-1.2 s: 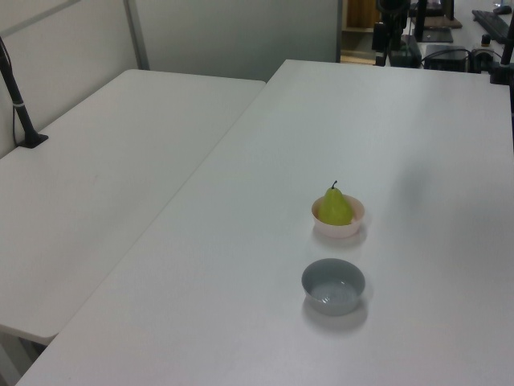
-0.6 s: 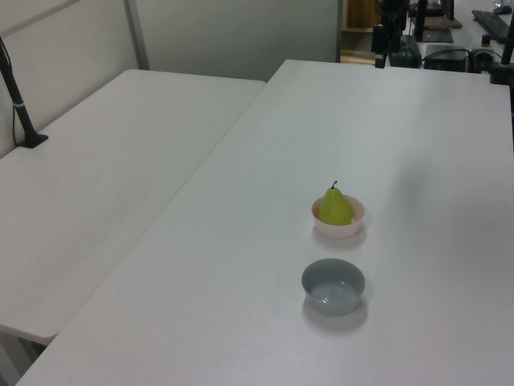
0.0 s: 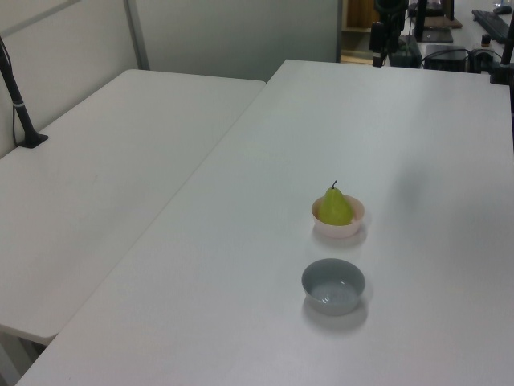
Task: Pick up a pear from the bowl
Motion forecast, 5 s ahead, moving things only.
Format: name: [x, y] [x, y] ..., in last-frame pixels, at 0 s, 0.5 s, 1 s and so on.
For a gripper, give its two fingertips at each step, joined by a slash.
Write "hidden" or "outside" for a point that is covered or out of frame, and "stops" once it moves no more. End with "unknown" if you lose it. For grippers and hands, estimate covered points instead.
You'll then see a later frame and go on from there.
green pear: [335, 207] [335, 207] [335, 207] [335, 207] [335, 207] [334, 207] [331, 200] [329, 192] [334, 153] [342, 133] [350, 135]
gripper: [392, 53]/[378, 66] [381, 67]/[370, 82] [359, 107]/[354, 125] [353, 144]/[352, 166] [346, 178]/[343, 201] [341, 201]/[340, 220] [340, 202]/[339, 219] [336, 187]/[334, 203] [341, 145]/[338, 158] [353, 122]/[350, 132] [357, 129]/[355, 140]

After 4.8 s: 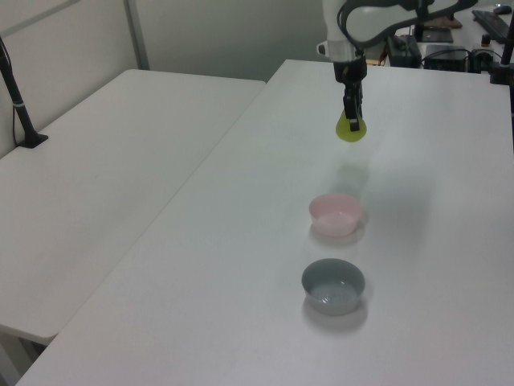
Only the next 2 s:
green pear: [351, 125] [349, 143] [349, 149] stops
gripper: [359, 119]/[356, 129] [356, 141]/[354, 153] [356, 136]/[352, 153] [356, 88]/[347, 104] [368, 60]/[356, 75]

